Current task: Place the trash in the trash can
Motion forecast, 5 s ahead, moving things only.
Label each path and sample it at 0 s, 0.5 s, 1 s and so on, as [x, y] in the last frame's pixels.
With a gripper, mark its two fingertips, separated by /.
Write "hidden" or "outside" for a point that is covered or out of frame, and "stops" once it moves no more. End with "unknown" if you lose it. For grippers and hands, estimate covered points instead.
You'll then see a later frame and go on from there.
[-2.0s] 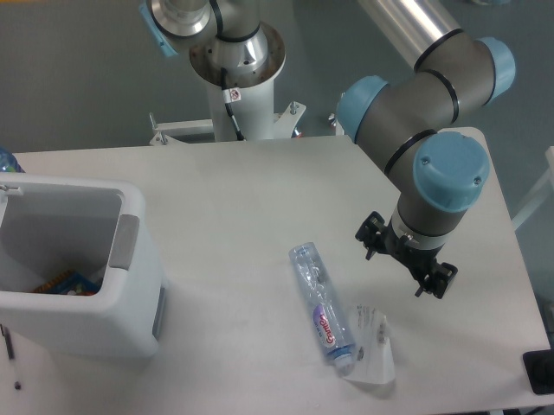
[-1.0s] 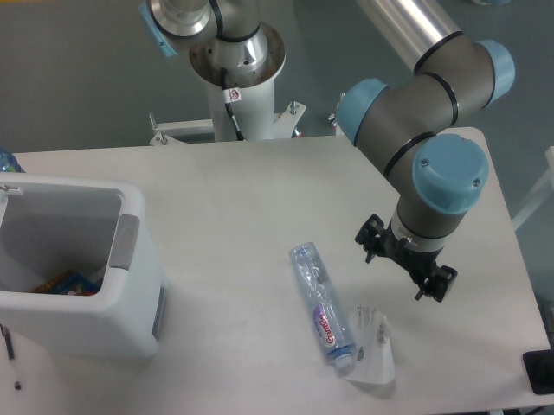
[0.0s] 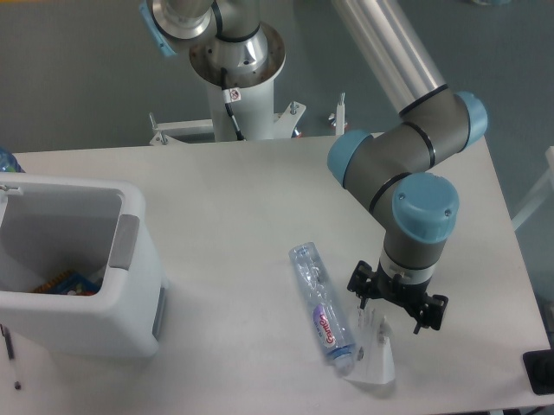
white plastic wrapper: [371, 349] [371, 349] [371, 349] [371, 349] [369, 353] [366, 356] [369, 361] [373, 368] [372, 377] [350, 376] [297, 368]
gripper: [417, 329]/[367, 306] [400, 329]/[355, 306] [398, 334]/[354, 312] [397, 335]/[355, 314] [384, 336]/[361, 325] [383, 334]/[364, 327] [379, 334]/[368, 330] [376, 334]/[376, 334] [373, 346]/[373, 346] [353, 336]/[353, 336] [304, 321]/[304, 321]

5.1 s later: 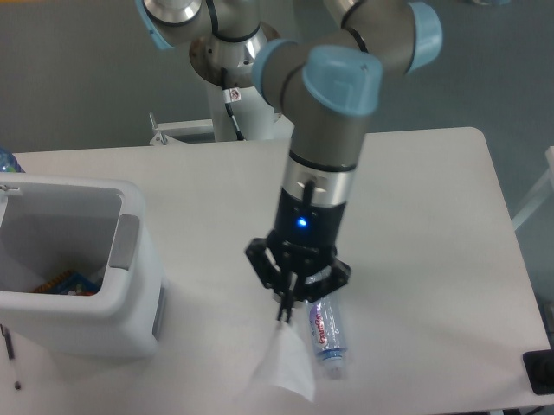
white plastic wrapper: [282, 366] [203, 331] [122, 292] [54, 262] [52, 267] [75, 279] stops
gripper: [286, 319]/[286, 319] [212, 287]/[212, 287] [136, 221]/[136, 221] [67, 221]/[64, 219] [77, 229]/[47, 208] [140, 237]/[76, 200] [234, 280]/[160, 254] [284, 319]/[217, 306] [365, 349]/[309, 350] [389, 362]/[337, 369] [388, 368]/[336, 375]

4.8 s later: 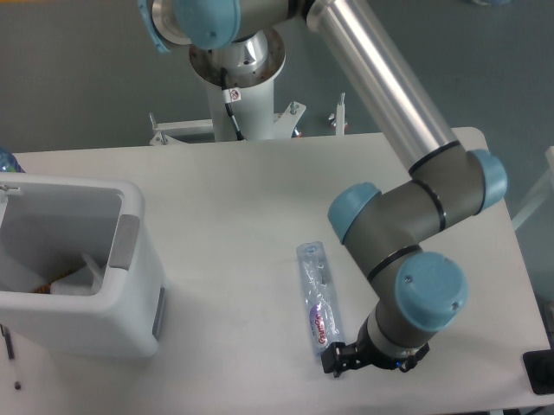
clear plastic bottle: [321, 307] [321, 307] [321, 307] hidden hidden hidden hidden hidden [297, 280] [275, 270] [248, 256]
gripper: [389, 363]/[338, 370] [379, 367]/[328, 373] [370, 362]/[321, 367] [362, 364]/[317, 367] [356, 363]/[320, 365] [348, 361]/[326, 363] [343, 362]/[330, 363] [335, 364]/[324, 365] [318, 346]/[307, 347] [319, 334]/[307, 334] [288, 303]/[273, 300]

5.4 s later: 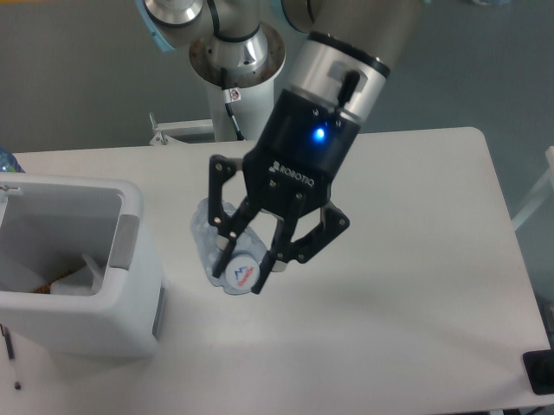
clear plastic bottle: [226, 246] [172, 239] [92, 230] [33, 229] [48, 258] [50, 264] hidden hidden hidden hidden hidden
gripper: [240, 284]/[223, 277] [178, 266]/[160, 255] [44, 252]/[27, 237] outside outside outside [100, 296]/[39, 244] [249, 307]/[174, 263] [318, 339]/[244, 308] [409, 306]/[348, 289] [419, 288]/[368, 262]

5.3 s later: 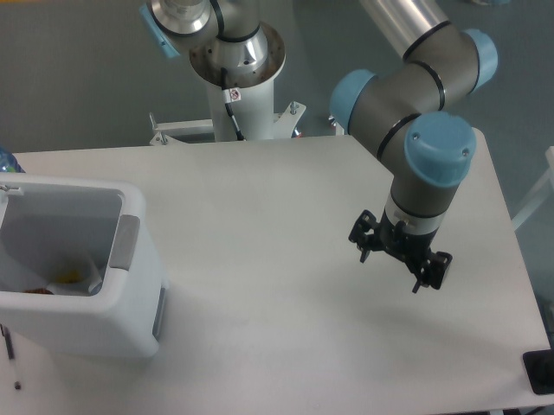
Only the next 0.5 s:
gripper: [413, 284]/[365, 256] [418, 301]/[372, 272]

